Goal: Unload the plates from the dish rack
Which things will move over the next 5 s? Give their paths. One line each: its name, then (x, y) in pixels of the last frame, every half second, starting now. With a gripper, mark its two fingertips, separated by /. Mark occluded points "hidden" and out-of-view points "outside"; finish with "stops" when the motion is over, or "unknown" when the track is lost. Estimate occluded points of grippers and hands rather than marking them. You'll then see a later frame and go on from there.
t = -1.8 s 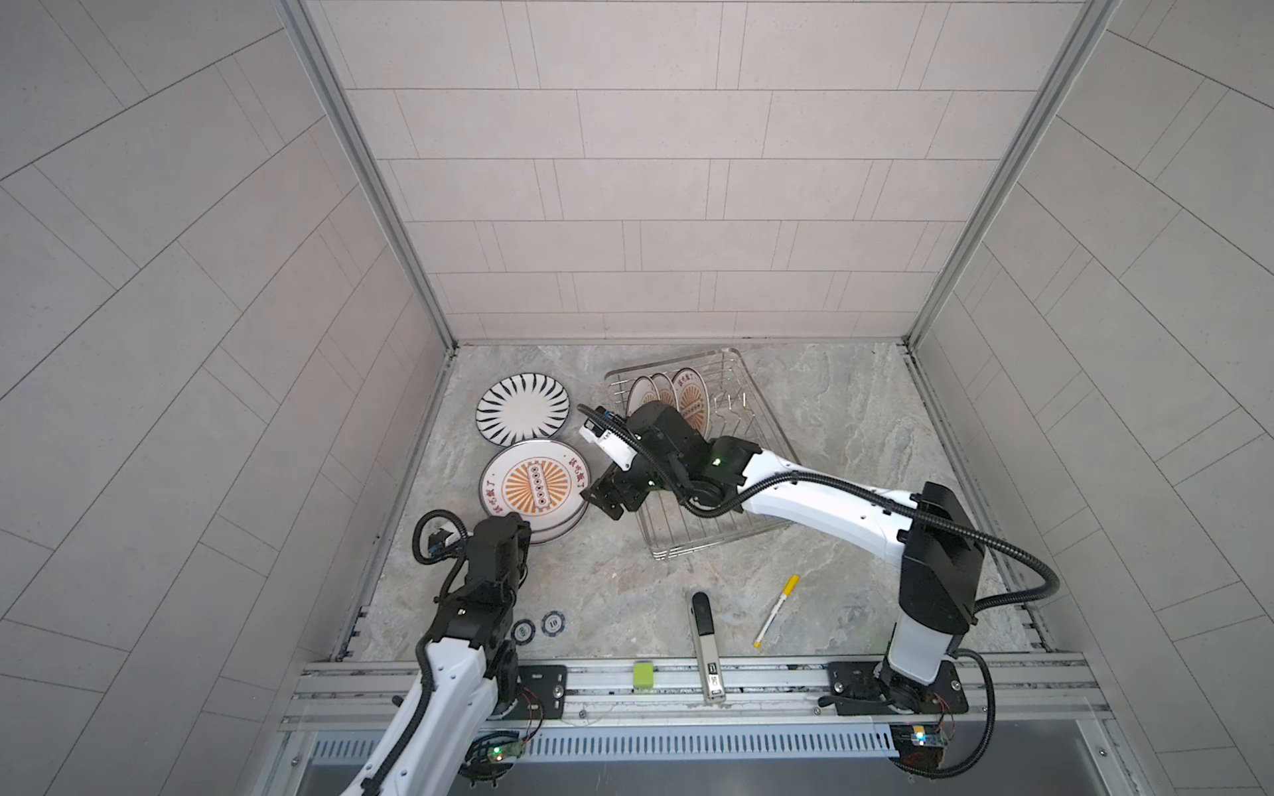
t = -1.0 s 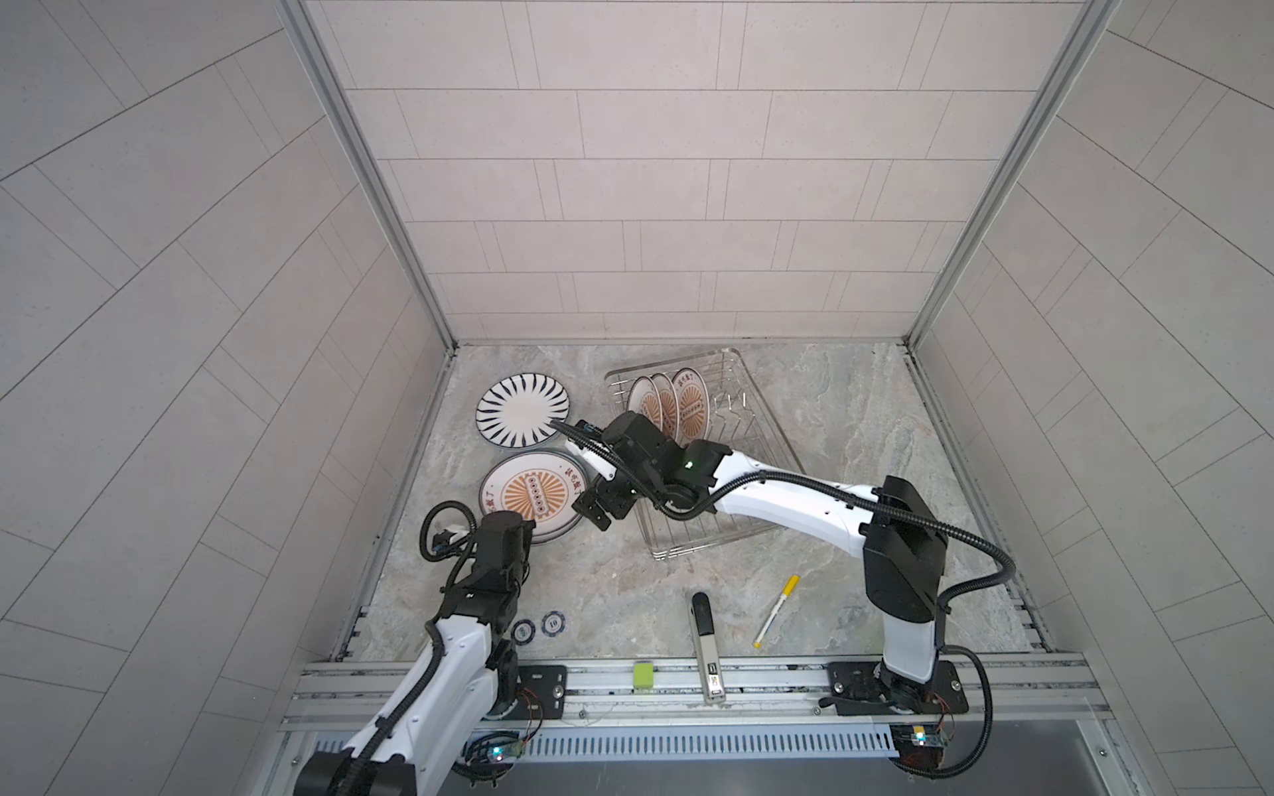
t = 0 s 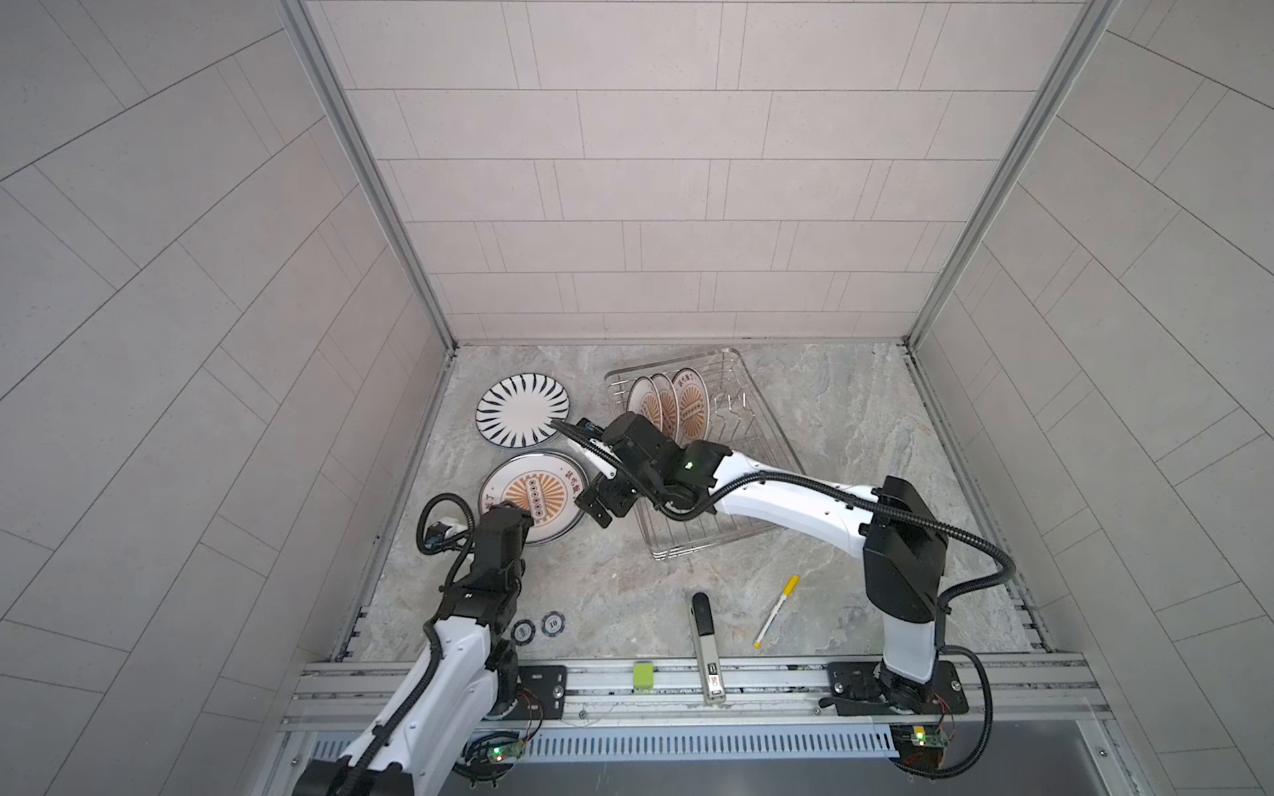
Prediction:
robot's left gripper: (500, 531)/(509, 501) (497, 535)/(508, 503) (490, 534)/(505, 490) (516, 498)/(537, 464) (591, 453)/(620, 446) (604, 454)/(632, 453) (607, 459)/(634, 455) (609, 455)/(633, 450) (593, 450)/(621, 446) (586, 456)/(616, 452) (584, 458)/(614, 455)
robot's right gripper: (575, 504)/(609, 466) (580, 506)/(614, 469) (589, 507)/(623, 469) (633, 467)/(679, 438) (652, 424)/(685, 411) (647, 408)/(667, 403) (648, 406)/(660, 403) (657, 404)/(662, 403) (654, 402)/(656, 401) (655, 405)/(657, 404) (681, 401)/(684, 400)

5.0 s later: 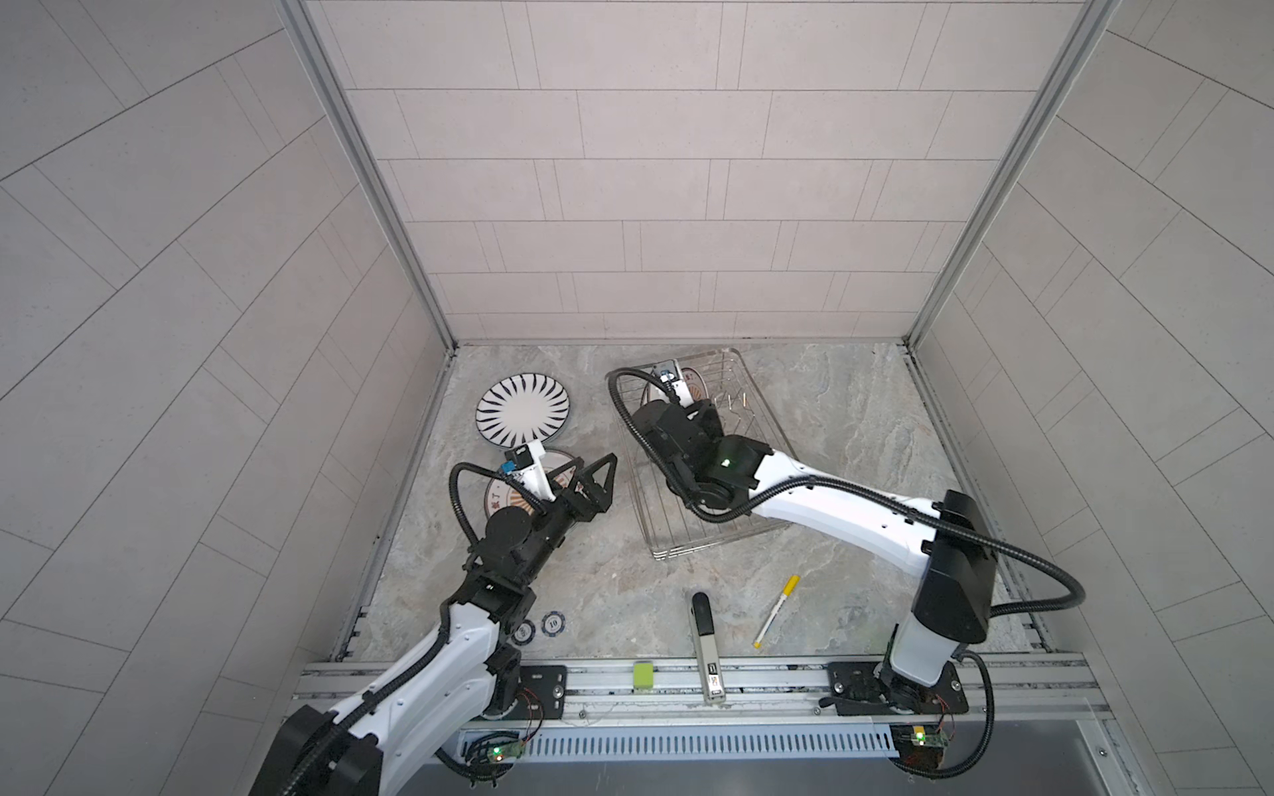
white plate with orange sunburst: hidden (689, 444) (681, 458) (673, 454) (671, 452) (665, 446) (641, 440) (591, 438) (551, 458) (538, 480) (538, 491)
robot's left gripper: (584, 458)/(614, 455) (595, 462)/(625, 466) (624, 467)/(644, 472) (635, 470)/(640, 471) (634, 462)/(635, 462) (628, 459)/(629, 458) (608, 460)/(609, 459) (568, 467)/(568, 466) (533, 491)/(533, 489) (521, 508)/(522, 507) (521, 520)/(521, 518)
robot's right gripper: (681, 401)/(684, 400) (720, 428)/(722, 427) (721, 440)/(723, 440) (713, 437)/(714, 437) (699, 447)/(710, 445) (694, 450)/(719, 446) (684, 459)/(721, 450) (649, 479)/(692, 458) (585, 493)/(628, 464) (566, 503)/(608, 471) (566, 508)/(607, 475)

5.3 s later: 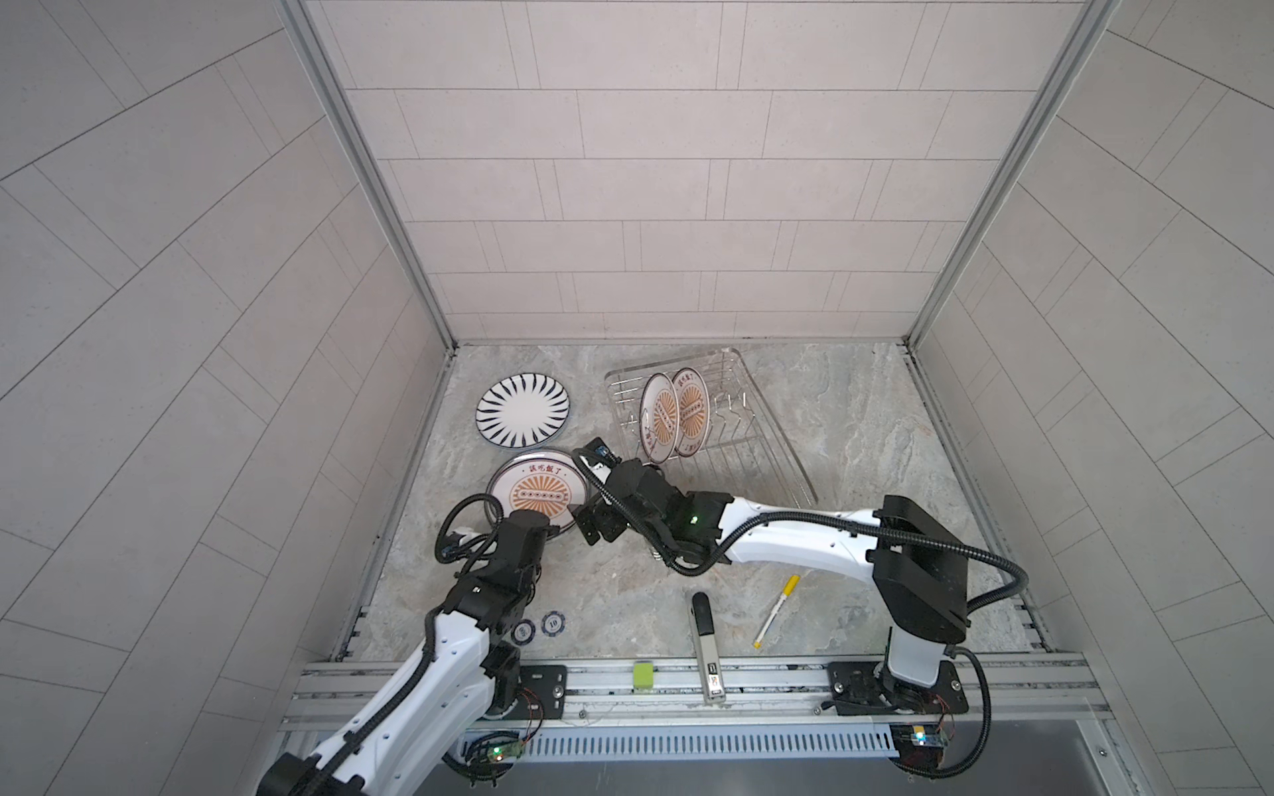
robot's left gripper: (523, 526)/(523, 524) (523, 528)/(524, 521) (518, 534)/(522, 513) (512, 533)/(519, 501) (504, 533)/(513, 506) (492, 531)/(503, 496) (515, 484)/(538, 449) (598, 453)/(632, 447) (633, 444)/(667, 445) (629, 441)/(663, 443) (621, 444)/(655, 446)
robot's right gripper: (568, 508)/(609, 476) (566, 508)/(607, 476) (567, 508)/(608, 476) (570, 506)/(611, 475) (578, 504)/(620, 475) (583, 506)/(624, 477) (609, 477)/(654, 451) (667, 423)/(712, 412) (674, 403)/(695, 400) (667, 400)/(678, 398) (671, 400)/(675, 399)

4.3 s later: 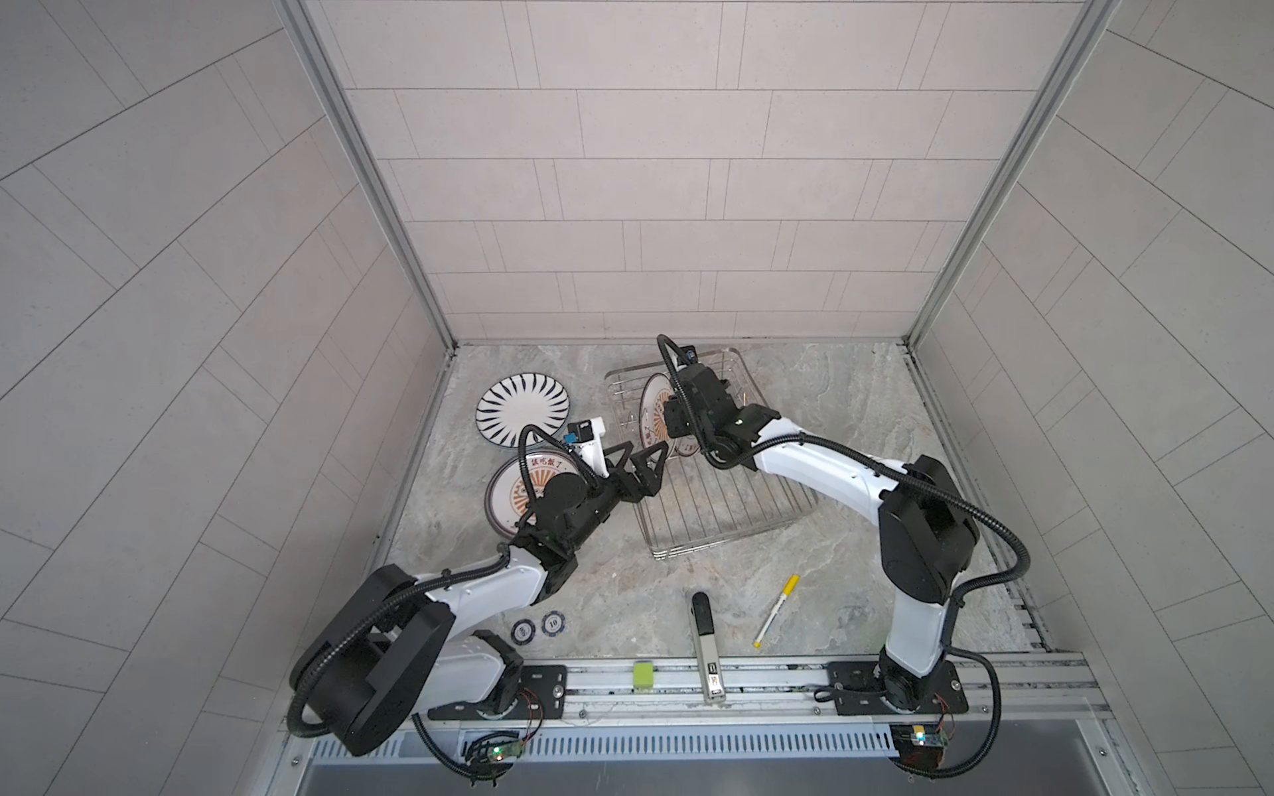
white plate with orange sunburst: (659, 418) hidden hidden hidden hidden (689, 416) (698, 431) stops
robot's left gripper: (634, 443)/(667, 444) (622, 444)/(657, 446) (618, 455)/(653, 456) (610, 454)/(646, 456) (607, 453)/(643, 455) (609, 454)/(643, 460) (630, 464)/(660, 472) (646, 461)/(665, 466) (657, 458)/(663, 459) stops
robot's right gripper: (672, 402)/(684, 400) (671, 403)/(678, 402) (673, 398)/(677, 397) (674, 392)/(677, 391) (688, 386)/(691, 385) (710, 397)/(713, 397) (728, 412)/(730, 412) (723, 421)/(725, 420) (724, 423)/(726, 422) (723, 420)/(725, 420) (704, 435)/(719, 430)

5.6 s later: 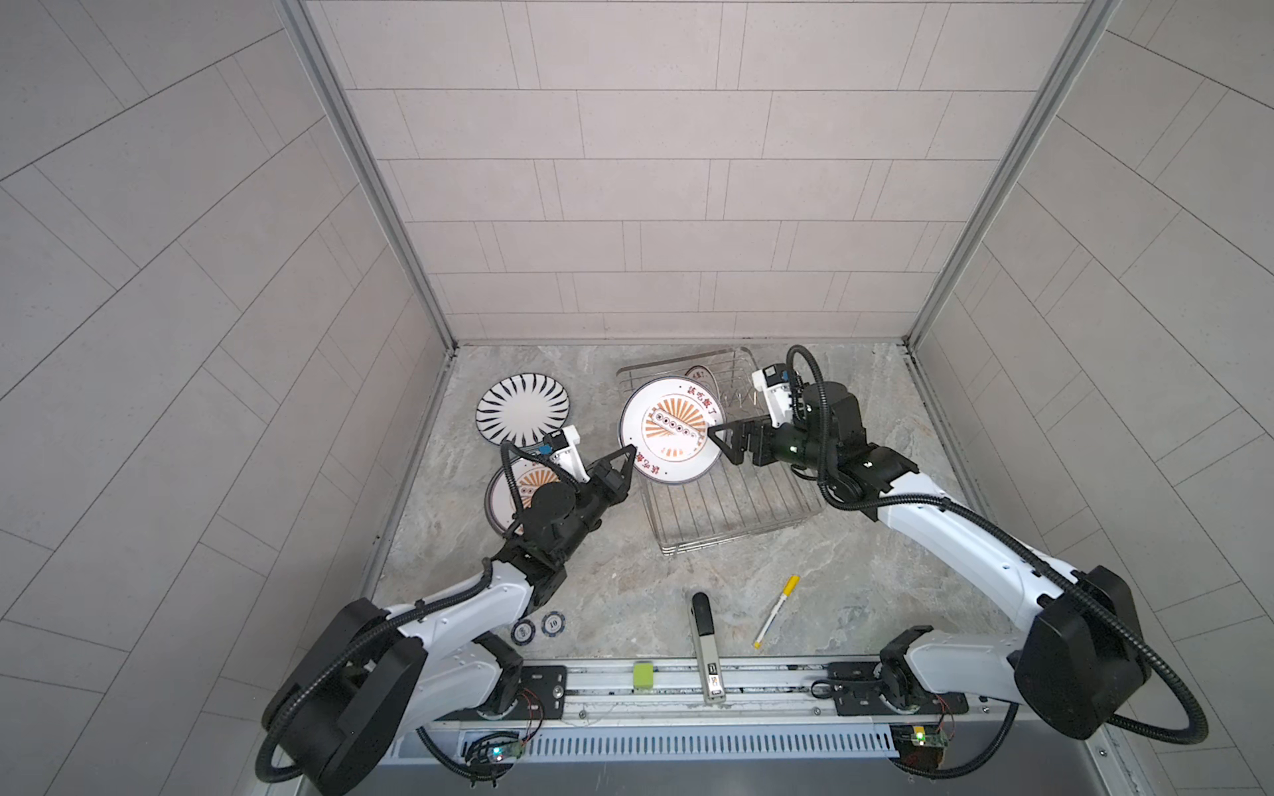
white plate with orange sunburst: (673, 430) (647, 428) (611, 425) (587, 440) (557, 460) (544, 478) (541, 483) stops
robot's left gripper: (634, 446)/(635, 446) (611, 451)/(612, 450) (583, 454)/(584, 452) (558, 468)/(558, 466) (534, 498)/(534, 496) (524, 510)/(524, 508) (517, 515)/(517, 512) (519, 519)/(520, 515) (518, 533)/(522, 512) (512, 536)/(522, 501) (499, 538)/(513, 490)
robot's right gripper: (707, 431)/(739, 426) (698, 436)/(736, 423) (654, 450)/(692, 427) (612, 457)/(649, 431) (580, 472)/(615, 442) (569, 476)/(603, 446) (565, 482)/(598, 452) (564, 482)/(597, 452) (565, 482)/(598, 452) (569, 483)/(601, 453) (587, 478)/(621, 448)

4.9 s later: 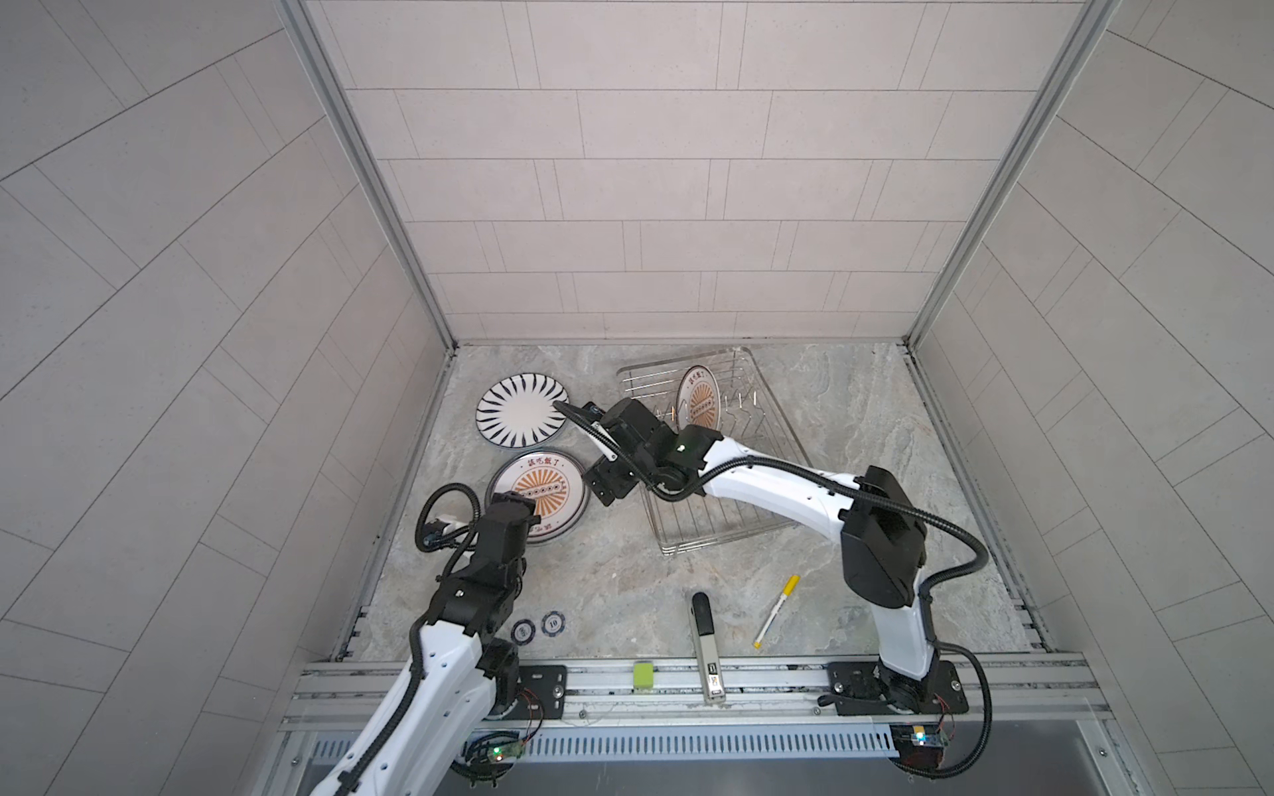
white plate with orange sunburst: (699, 408) (699, 408) (699, 408) (699, 408) (699, 408) (699, 408) (699, 408) (700, 406) (713, 400) (741, 424) (748, 442)
robot's left gripper: (500, 541)/(513, 493) (544, 493)/(574, 461) (603, 454)/(644, 453) (644, 441)/(684, 446) (649, 437)/(689, 441) (649, 436)/(688, 440) (644, 437)/(683, 441) (638, 439)/(678, 442) (632, 438)/(671, 443) (639, 443)/(677, 451) (655, 445)/(687, 454)
robot's right gripper: (584, 482)/(617, 452) (629, 450)/(671, 424) (701, 412)/(750, 406) (700, 399)/(744, 397) (705, 399)/(724, 398) (712, 401)/(719, 401) (715, 400)/(717, 400) (716, 403)/(718, 403) (734, 387)/(736, 387) (770, 423)/(772, 423) (776, 450)/(778, 450)

